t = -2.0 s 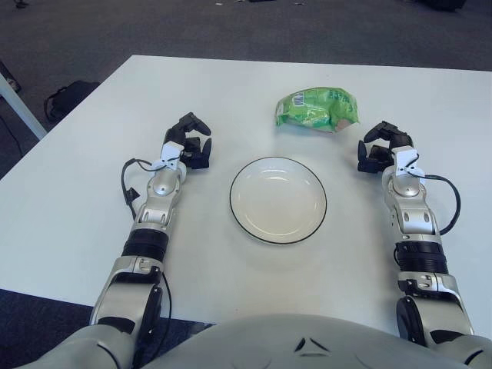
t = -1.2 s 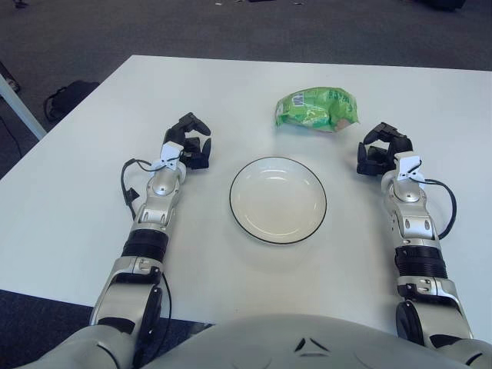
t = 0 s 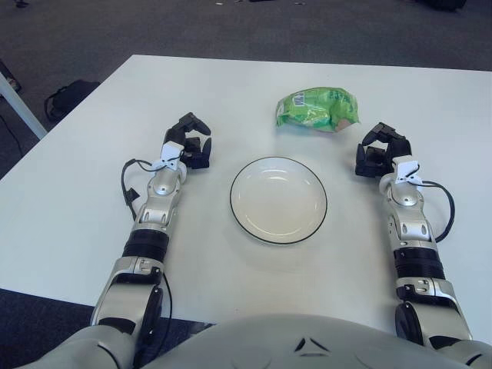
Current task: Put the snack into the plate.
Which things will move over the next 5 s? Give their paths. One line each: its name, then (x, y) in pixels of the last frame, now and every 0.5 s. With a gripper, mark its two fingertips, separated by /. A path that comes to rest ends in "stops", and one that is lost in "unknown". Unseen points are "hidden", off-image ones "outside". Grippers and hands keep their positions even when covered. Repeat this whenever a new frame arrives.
left gripper: (210, 138)/(210, 134) (211, 138)/(211, 133) (213, 137)/(213, 133) (214, 137)/(214, 132) (214, 136)/(214, 131) (214, 137)/(214, 132) (217, 136)/(216, 132) stops
right gripper: (359, 144)/(363, 145) (360, 139)/(366, 134) (360, 134)/(369, 123) (361, 126)/(372, 111) (356, 115)/(367, 98) (347, 109)/(351, 85) (337, 102)/(337, 72) (327, 101)/(324, 69) (317, 104)/(312, 72) (307, 114)/(300, 85) (315, 127)/(314, 97)

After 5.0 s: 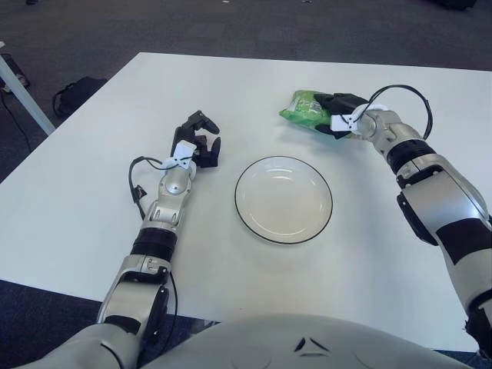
green snack bag: (326, 113) (334, 113) (351, 111) (352, 110) (354, 111) (351, 95) (337, 86) (324, 99) (309, 122) (294, 142) (290, 160)
right gripper: (315, 127)/(314, 97) (321, 125)/(324, 97) (333, 128)/(341, 102) (338, 129)/(340, 101) (343, 127)/(343, 98) (338, 107)/(341, 78) (326, 98)/(327, 63) (320, 114)/(312, 75) (311, 139)/(292, 101) (309, 157)/(280, 126) (309, 173)/(276, 147)

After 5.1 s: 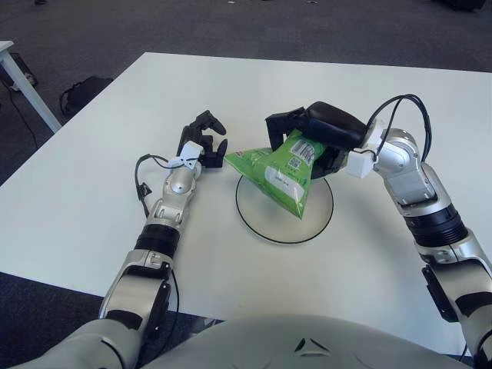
green snack bag: (290, 164) (292, 187) stops
right gripper: (309, 176)/(275, 151) (315, 197)/(271, 171) (322, 199)/(259, 159) (337, 187)/(264, 141) (355, 171)/(275, 125) (368, 155)/(288, 111) (374, 140)/(304, 98) (373, 123)/(325, 79) (361, 103)/(354, 48) (366, 94)/(365, 58) (371, 85)/(375, 67)

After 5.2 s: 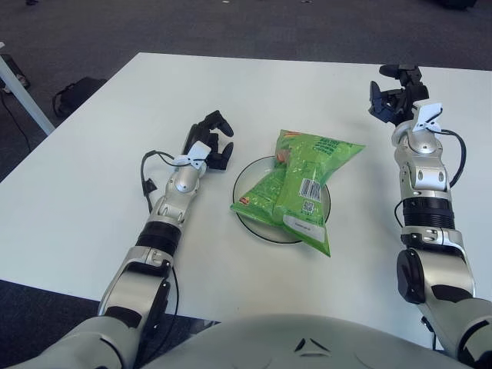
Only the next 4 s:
left gripper: (232, 142)/(232, 136) (232, 141)/(232, 135) (231, 141)/(231, 135) (229, 140)/(229, 134) (223, 137)/(221, 131) (213, 133)/(211, 129) (209, 132)/(208, 128) stops
right gripper: (373, 81)/(380, 71) (373, 83)/(376, 81) (367, 95)/(374, 91) (367, 107)/(376, 102) (371, 115)/(380, 109) (375, 120)/(382, 115) (375, 131)/(380, 125) (374, 139)/(377, 134) (373, 141)/(376, 137)

